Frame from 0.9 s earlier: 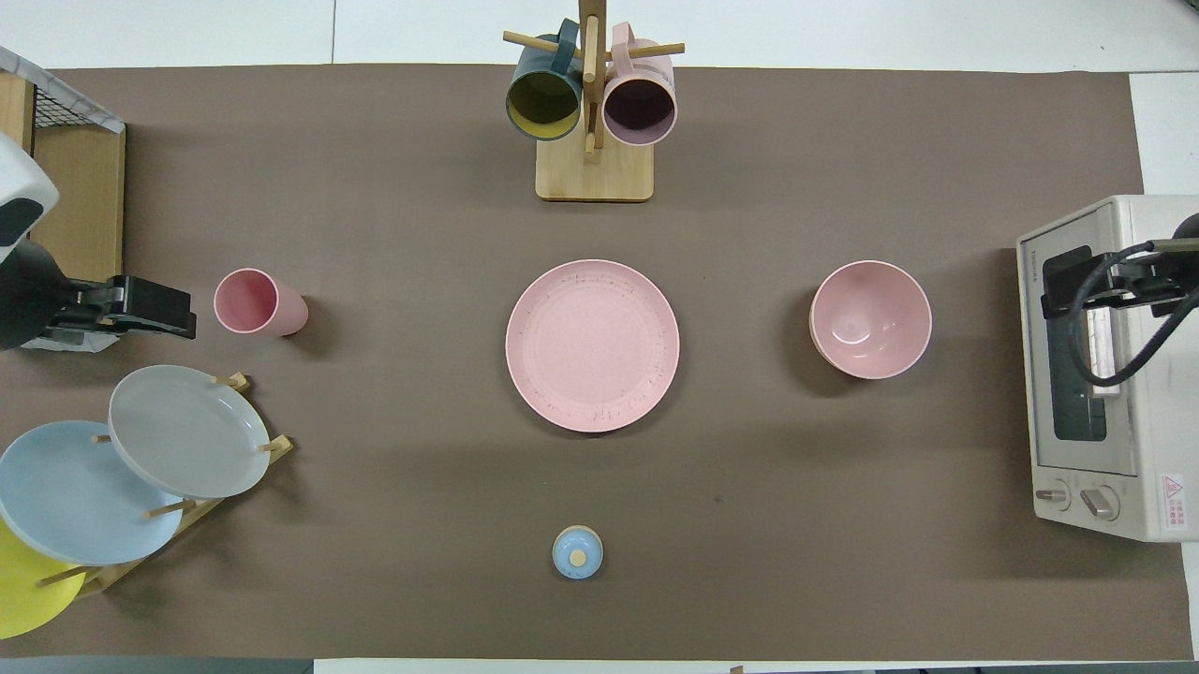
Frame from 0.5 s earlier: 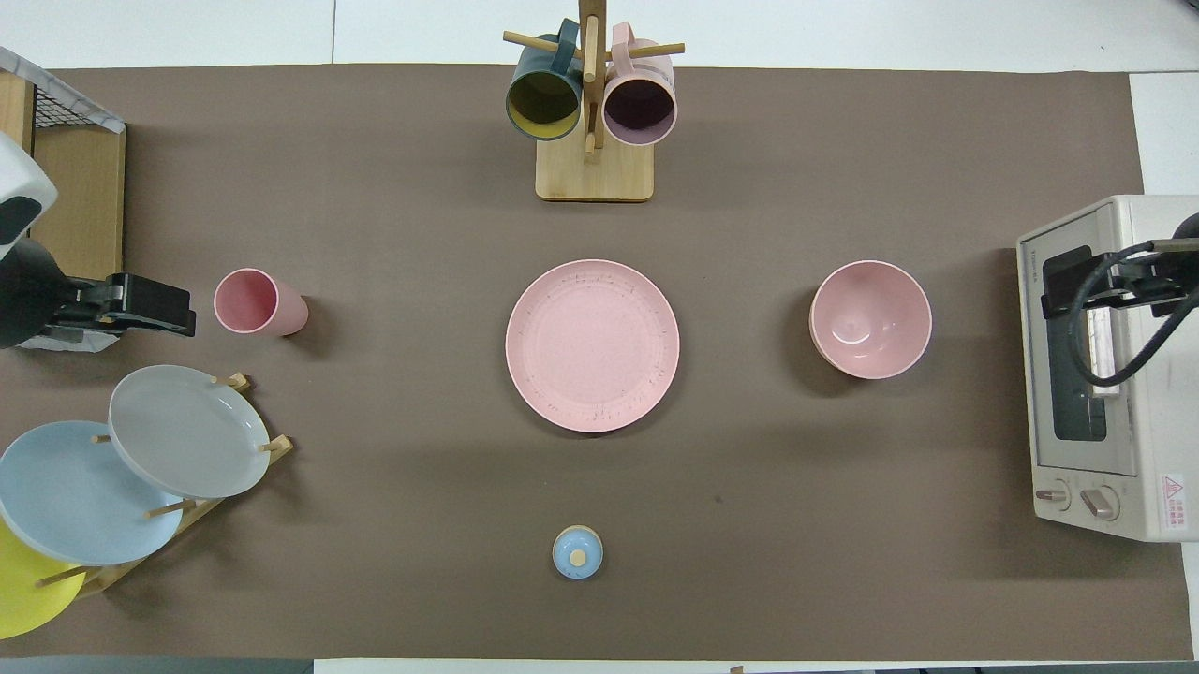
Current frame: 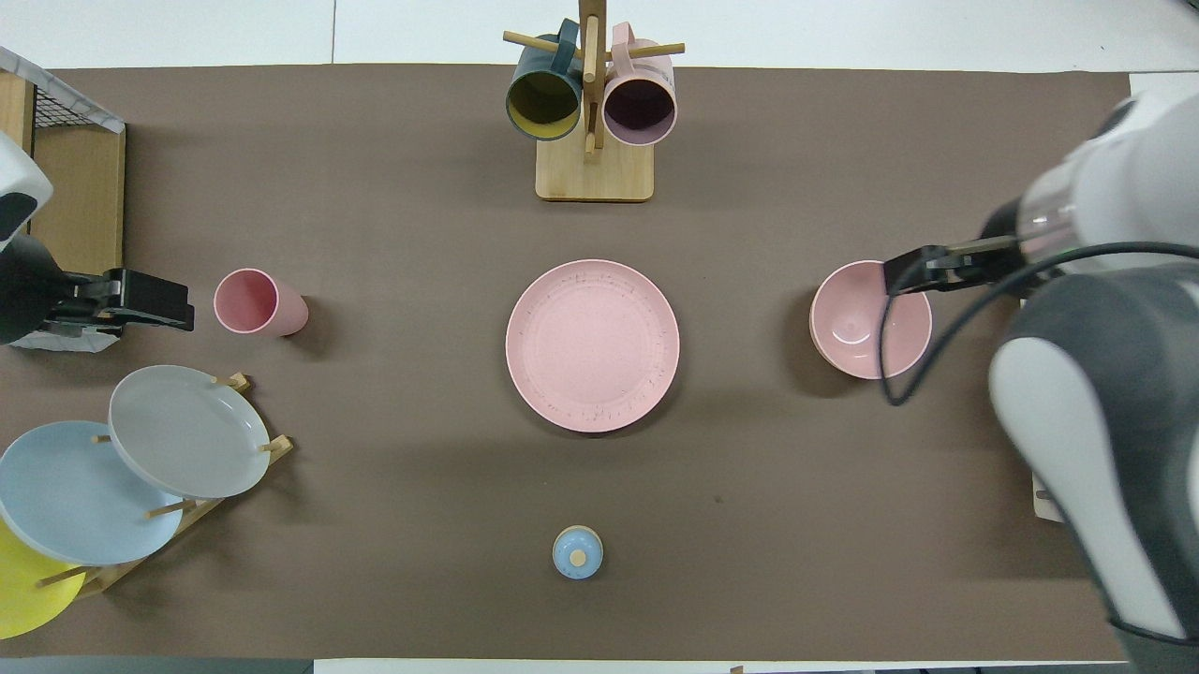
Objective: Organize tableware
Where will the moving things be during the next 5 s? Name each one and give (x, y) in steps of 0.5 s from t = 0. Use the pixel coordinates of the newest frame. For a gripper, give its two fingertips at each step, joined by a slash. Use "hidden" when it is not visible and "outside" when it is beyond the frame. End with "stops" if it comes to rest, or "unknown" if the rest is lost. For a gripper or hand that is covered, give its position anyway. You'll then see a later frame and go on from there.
pink bowl: (869, 320) (869, 320) (862, 317) (855, 315) (837, 313) (731, 320) (626, 327) (594, 338) stops
robot's left gripper: (182, 316)/(76, 322) (182, 313)/(76, 320) (181, 310)/(76, 316) (182, 310)/(76, 316) (181, 305)/(76, 312) (183, 302)/(78, 309) (206, 267)/(111, 275) (274, 231)/(197, 239) (296, 263)/(223, 269) (305, 277)/(235, 285) (293, 293)/(269, 296)
robot's right gripper: (1003, 276)/(909, 286) (844, 288)/(772, 296) (845, 321)/(781, 331) (820, 333)/(804, 336) (743, 322)/(739, 323) (548, 331)/(544, 332) (543, 331)/(539, 331) (546, 341)/(539, 341) (645, 279)/(575, 277) (935, 254)/(831, 256) (1074, 275)/(971, 273)

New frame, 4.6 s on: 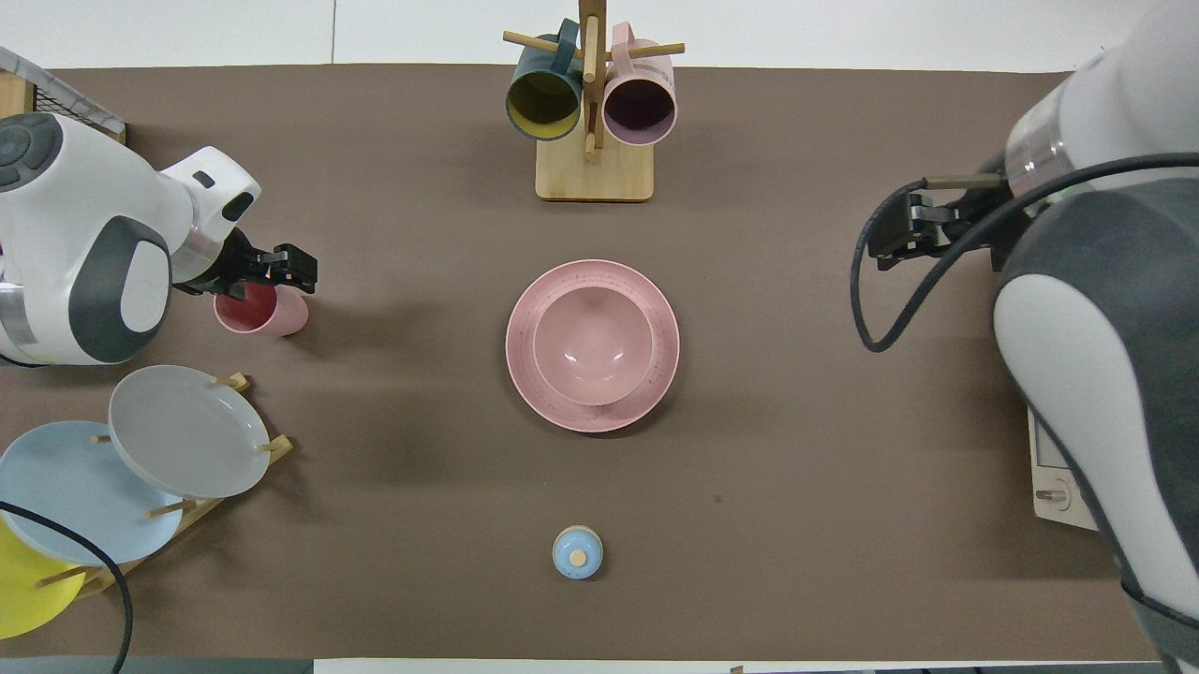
pink cup: (260, 303) (258, 301) (264, 295) (331, 260) (500, 290) hidden hidden hidden hidden (596, 343) (596, 343)
robot's left gripper: (306, 281)/(239, 289) (286, 295)/(276, 296) (256, 263)/(252, 263) (415, 249)/(411, 251) (588, 293)/(584, 295) (610, 325)/(606, 327) (617, 329)/(614, 331) (618, 330)/(611, 333) (617, 293)/(554, 322) (352, 245)/(256, 270) (195, 306)/(91, 315)
robot's right gripper: (982, 258)/(876, 258) (1088, 278)/(985, 275) (1134, 313)/(1031, 307) (1145, 283)/(1043, 285) (1142, 299)/(1040, 302) (1144, 301)/(1043, 304) (1148, 305)/(1047, 307) (1161, 305)/(1058, 306) stops

